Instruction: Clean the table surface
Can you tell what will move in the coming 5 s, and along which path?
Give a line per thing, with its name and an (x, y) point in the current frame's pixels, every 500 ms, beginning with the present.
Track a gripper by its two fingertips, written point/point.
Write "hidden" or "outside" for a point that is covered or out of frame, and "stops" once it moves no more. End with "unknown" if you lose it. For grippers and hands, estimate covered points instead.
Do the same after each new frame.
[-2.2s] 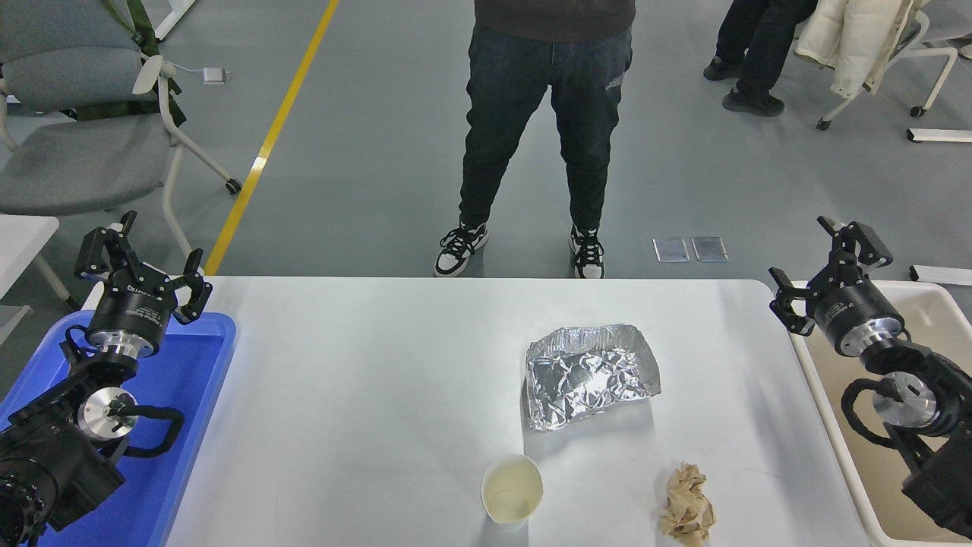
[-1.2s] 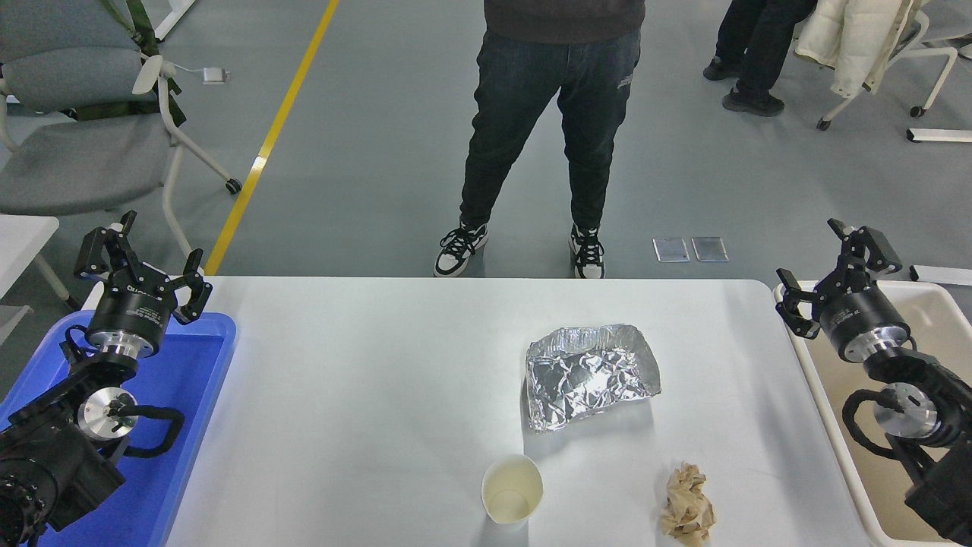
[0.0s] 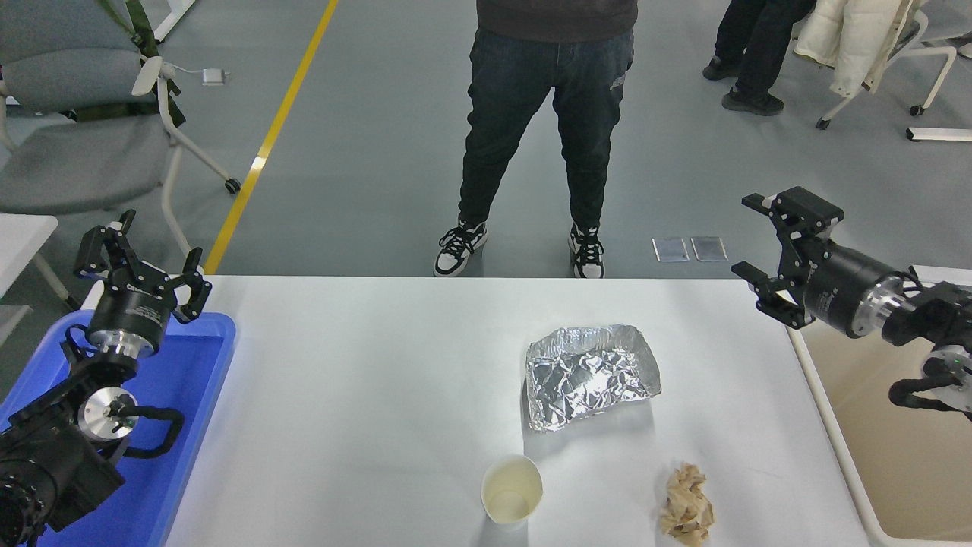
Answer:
white paper cup: (512, 494) (512, 494) (512, 494) (512, 494) (511, 494) (516, 489) (529, 457) (565, 375) (643, 287) (762, 223) (904, 194)
robot's right gripper: (754, 192)/(739, 253) (618, 252)/(638, 302) (511, 378)/(558, 386) (495, 483)/(546, 460) (508, 497)/(555, 470) (527, 486)/(527, 486) (525, 471)/(525, 471) (563, 368)/(563, 368) (641, 292)/(641, 292) (767, 217)/(767, 217) (915, 195)/(915, 195)

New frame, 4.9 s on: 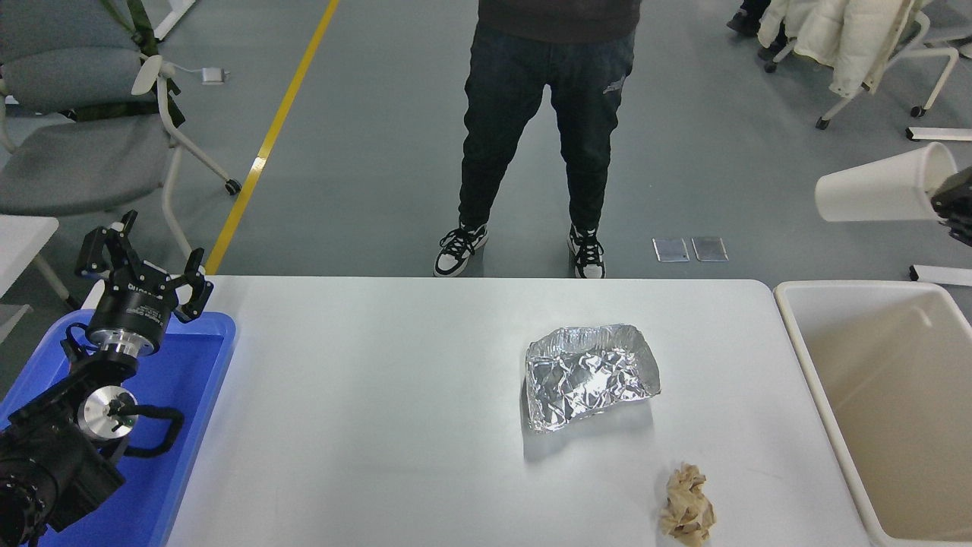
white paper cup: (890, 185) (959, 228) (970, 315) (954, 370) (943, 389) (896, 414) hidden hidden hidden hidden hidden
robot's right gripper: (891, 193)/(891, 193) outside outside outside (967, 403)/(967, 403) (957, 381)/(970, 439) (962, 379)/outside outside/(956, 391) (928, 263)/(883, 312) (862, 235)/(803, 272) (832, 232)/(774, 268)

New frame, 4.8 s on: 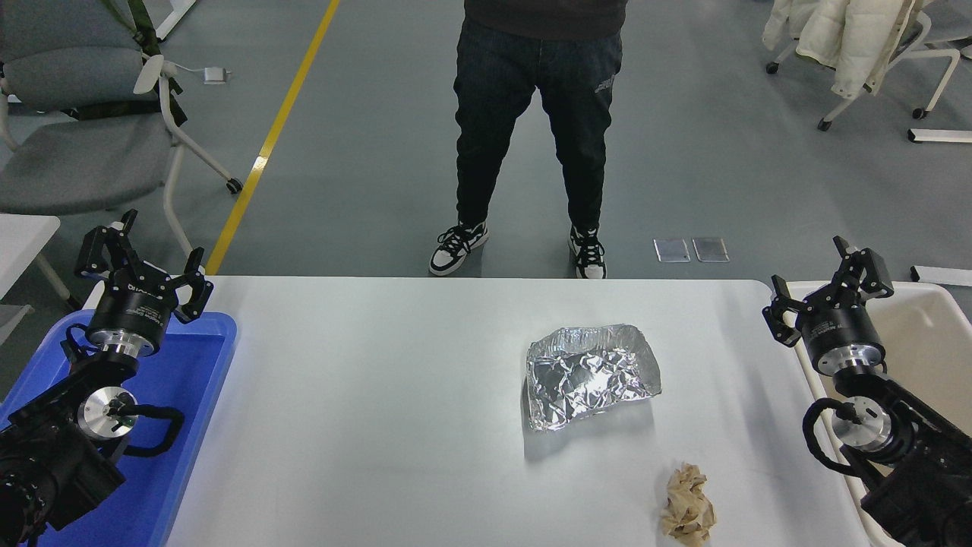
aluminium foil tray: (591, 375) (591, 375) (591, 375) (591, 375) (591, 375) (591, 375) (591, 375) (591, 375) (587, 377) (587, 345) (601, 295)
robot's right gripper: (842, 236)/(783, 272) (801, 211)/(748, 254) (675, 196)/(661, 255) (575, 266)/(601, 314) (597, 325)/(647, 336) (600, 355)/(651, 352) (613, 359)/(663, 354) (632, 358)/(632, 358) (630, 360)/(630, 360) (625, 344)/(625, 344) (643, 280)/(643, 280)

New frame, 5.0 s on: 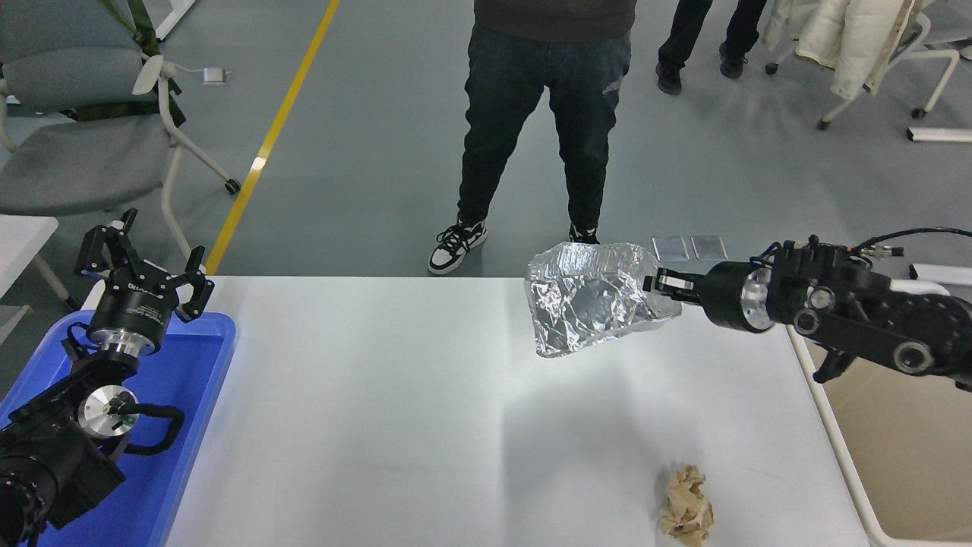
aluminium foil tray: (600, 296) (645, 250) (718, 228) (880, 231) (938, 290) (966, 346) (950, 381) (933, 392) (925, 393) (875, 435) hidden
robot's right gripper: (642, 281)/(642, 281) (687, 232)/(687, 232) (744, 214)/(744, 214) (926, 230)/(926, 230) outside outside outside outside (967, 457)/(967, 457) outside outside

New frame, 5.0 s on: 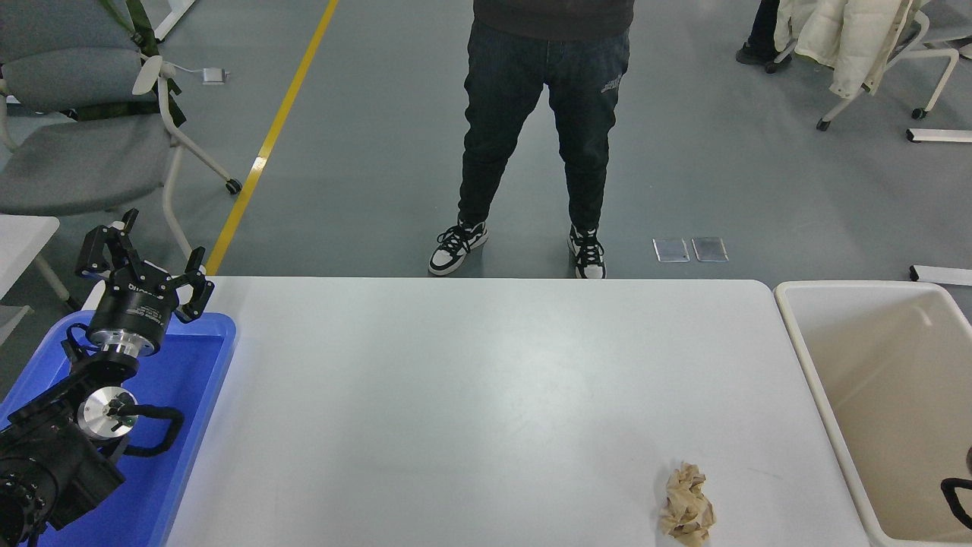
robot's right gripper: outside outside/(970, 313) (865, 212)/(812, 257) (779, 223)/(728, 264) (769, 218)/(720, 262) (725, 240)/(697, 299) (739, 342)/(736, 412) (724, 459)/(750, 543) (684, 493)/outside (674, 467)/(709, 533) (663, 465)/(701, 526)

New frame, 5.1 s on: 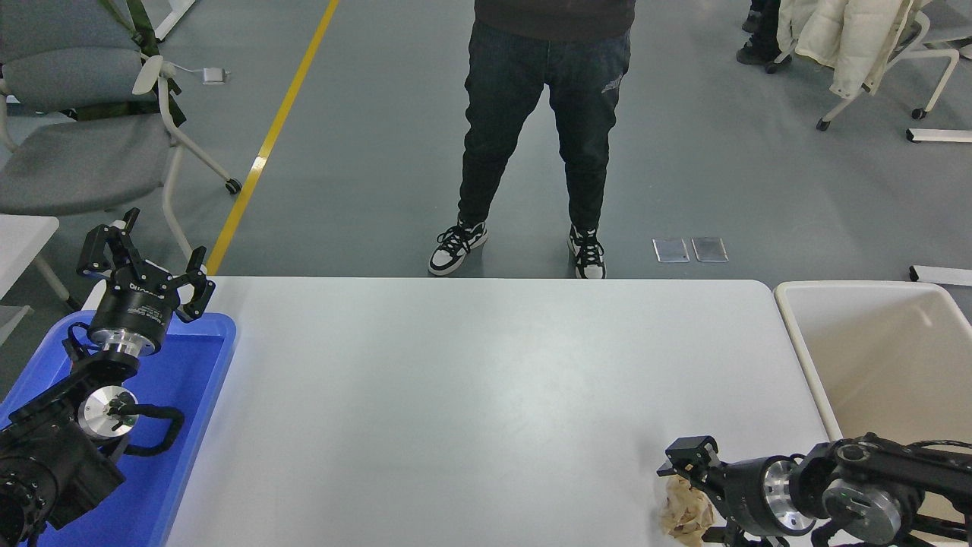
crumpled brown paper: (688, 506) (690, 514) (690, 518) (685, 506) (721, 452) (804, 362) (880, 289) (946, 254) (967, 289) (937, 345) (882, 375)
robot's right gripper: (660, 467)/(698, 527) (653, 469)/(693, 526) (672, 500)/(685, 517) (669, 501)/(669, 501) (695, 456)/(695, 456) (782, 368)/(782, 368) (837, 294)/(837, 294) (959, 232)/(959, 232) outside (938, 342)/(938, 342) (893, 377)/(893, 377)

